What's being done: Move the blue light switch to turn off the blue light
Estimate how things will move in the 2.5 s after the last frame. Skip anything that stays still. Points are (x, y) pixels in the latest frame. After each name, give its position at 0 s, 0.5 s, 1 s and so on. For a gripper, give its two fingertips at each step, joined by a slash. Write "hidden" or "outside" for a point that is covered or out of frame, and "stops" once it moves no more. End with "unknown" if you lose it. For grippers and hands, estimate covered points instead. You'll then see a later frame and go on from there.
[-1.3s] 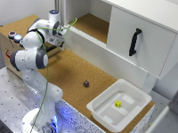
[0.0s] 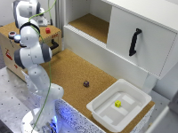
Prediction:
gripper: (39, 27)/(28, 27) (26, 24)/(15, 26) (18, 27)/(13, 28) (18, 30)/(17, 30) (18, 31)/(18, 31) (16, 24)/(16, 24)

